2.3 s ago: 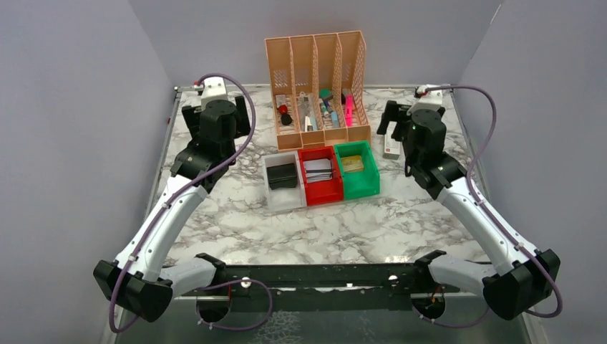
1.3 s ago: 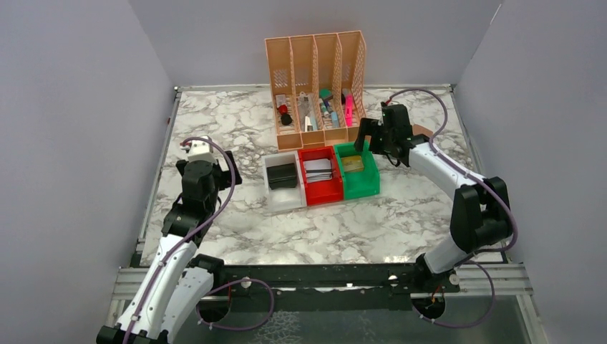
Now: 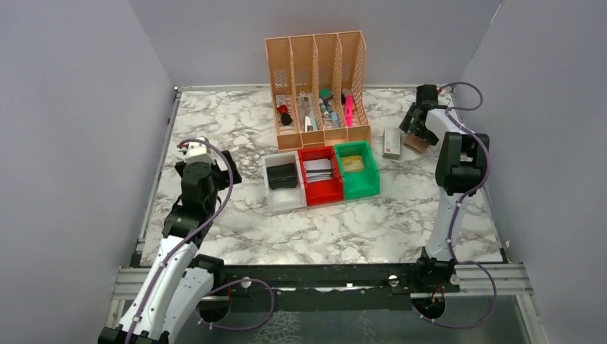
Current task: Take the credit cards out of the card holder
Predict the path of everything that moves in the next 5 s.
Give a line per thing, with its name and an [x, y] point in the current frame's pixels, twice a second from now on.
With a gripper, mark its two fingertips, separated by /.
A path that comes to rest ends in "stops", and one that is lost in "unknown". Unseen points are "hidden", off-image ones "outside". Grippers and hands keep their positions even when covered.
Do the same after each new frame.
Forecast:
brown card holder: [417, 142] [415, 159] [410, 190] [402, 207] [396, 206] [390, 206] [379, 206] [381, 206] [380, 208] [372, 221] [338, 244]
robot's left gripper: [204, 169]/[233, 162] [204, 169]/[232, 162] [205, 168]/[233, 161] [218, 179]/[243, 171] [221, 180]/[246, 172] [225, 183]/[249, 174] [227, 183]/[251, 175] [228, 184]/[252, 176] [230, 184]/[254, 177] [229, 184]/[253, 177] [238, 187]/[260, 180]
robot's right gripper: [406, 132]/[427, 143] [407, 153]/[425, 165] [403, 182]/[419, 197] [391, 198]/[406, 213] [400, 181]/[419, 197] [388, 192]/[407, 205] [364, 213]/[382, 222] [381, 188]/[404, 199] [383, 193]/[403, 203] [371, 207]/[390, 215] [323, 232]/[344, 229]

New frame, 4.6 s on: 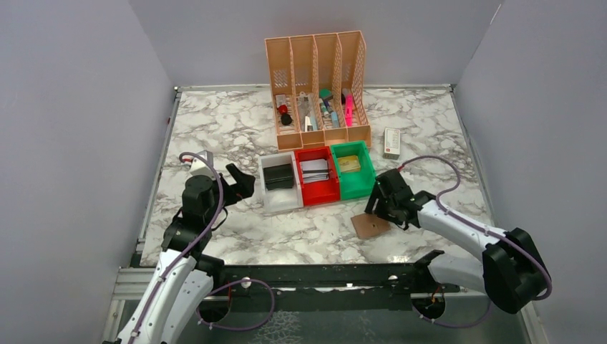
brown card holder: [370, 224] [330, 249] [329, 248] [312, 250] [311, 248] stops
robot's left gripper: [229, 184]/[253, 176] [244, 192]/[264, 186] [273, 207]/[290, 207] [289, 229]/[305, 232] [293, 243]/[305, 246] [299, 243]/[307, 245] stops
robot's right gripper: [366, 210]/[384, 218] [322, 231]/[345, 228] [334, 243]/[356, 244] [309, 234]/[327, 235] [319, 238]/[338, 237] [310, 249]/[328, 245] [311, 251]/[325, 248] [322, 243]/[322, 243] [330, 235]/[336, 235] [318, 239]/[333, 237] [322, 238]/[335, 236]

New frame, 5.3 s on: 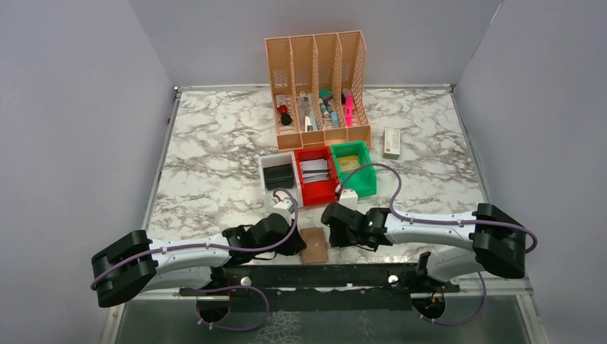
brown card holder: [314, 245] [314, 245] [328, 235] [330, 237] [328, 230] stops
robot's left gripper: [303, 244]/[305, 244] [301, 243]/[305, 245] [293, 233]/[305, 236] [286, 231]/[299, 233] [284, 233]/[298, 235] [290, 234]/[305, 236] [299, 232]/[314, 235] [314, 227]/[327, 231] [318, 229]/[332, 232] [324, 228]/[338, 231] [334, 227]/[347, 231]
robot's right gripper: [331, 240]/[339, 239] [332, 240]/[332, 240] [338, 225]/[338, 225] [318, 227]/[318, 227] [334, 221]/[334, 221] [360, 219]/[360, 219] [361, 223]/[361, 223] [360, 223]/[360, 223] [360, 224]/[360, 224] [360, 225]/[361, 225] [357, 221]/[362, 222]

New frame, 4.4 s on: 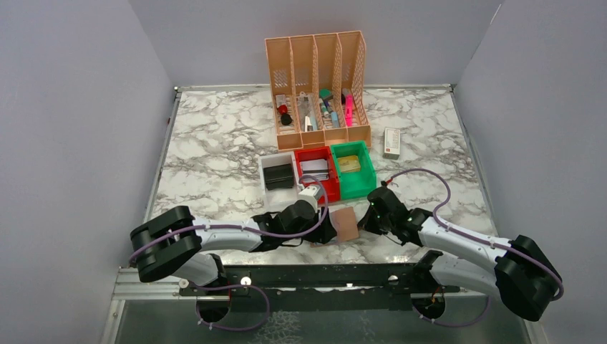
brown card holder: [333, 226] [332, 227] [333, 228] [336, 228] [338, 228] [334, 238] stops
robot's left gripper: [323, 228]/[336, 232] [333, 225]/[347, 229] [340, 228]/[353, 232] [340, 228]/[353, 233] [341, 229]/[353, 233] [343, 228]/[355, 233] [342, 233]/[355, 238] [346, 235]/[356, 239] [341, 230]/[351, 234] [334, 233]/[345, 237] [337, 230]/[352, 236]
robot's right gripper: [360, 225]/[361, 225] [358, 223]/[361, 223] [351, 220]/[359, 221] [349, 215]/[361, 217] [352, 222]/[355, 222] [349, 236]/[350, 236] [353, 226]/[359, 228] [347, 229]/[355, 230] [352, 235]/[355, 236] [350, 233]/[357, 235] [348, 230]/[359, 232]

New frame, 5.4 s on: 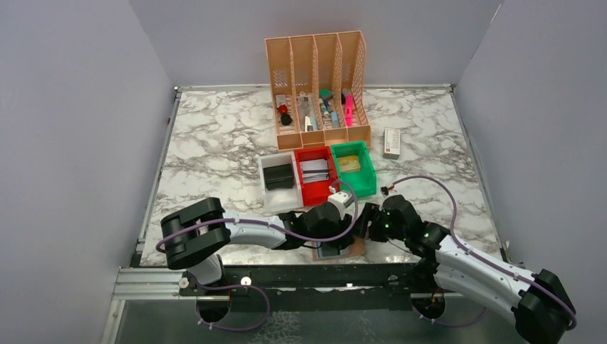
robot's left gripper: [346, 234]/[354, 239] [349, 241]/[359, 249] [345, 231]/[356, 239] [324, 234]/[335, 240] [324, 235]/[334, 240] [324, 235]/[334, 239] [331, 230]/[342, 236] [341, 229]/[352, 235] [346, 229]/[358, 235] [346, 230]/[358, 237] [339, 228]/[349, 233]
robot's right gripper: [348, 230]/[360, 233] [344, 231]/[357, 233] [353, 231]/[360, 233] [352, 228]/[363, 231] [351, 217]/[362, 218] [342, 230]/[345, 230] [347, 231]/[350, 231] [356, 229]/[359, 229] [356, 238]/[359, 238] [357, 233]/[359, 234] [349, 230]/[351, 231]

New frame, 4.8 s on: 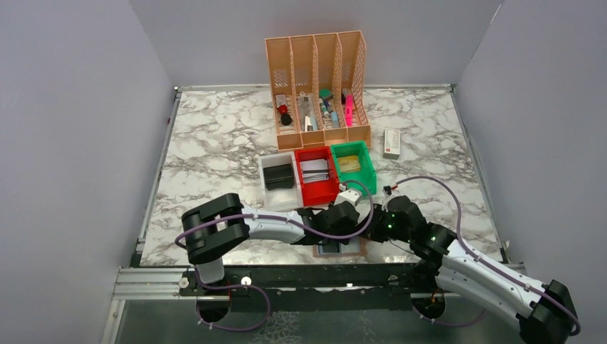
robot's left gripper: [342, 229]/[352, 234] [334, 228]/[345, 234] [340, 228]/[352, 235] [308, 234]/[322, 239] [314, 235]/[324, 239] [319, 236]/[326, 238] stops
robot's right gripper: [351, 232]/[353, 232] [346, 235]/[349, 236] [347, 240]/[350, 241] [338, 234]/[341, 234] [333, 235]/[337, 235] [332, 238]/[336, 238] [337, 239]/[337, 239] [339, 241]/[339, 241] [341, 240]/[341, 240] stops

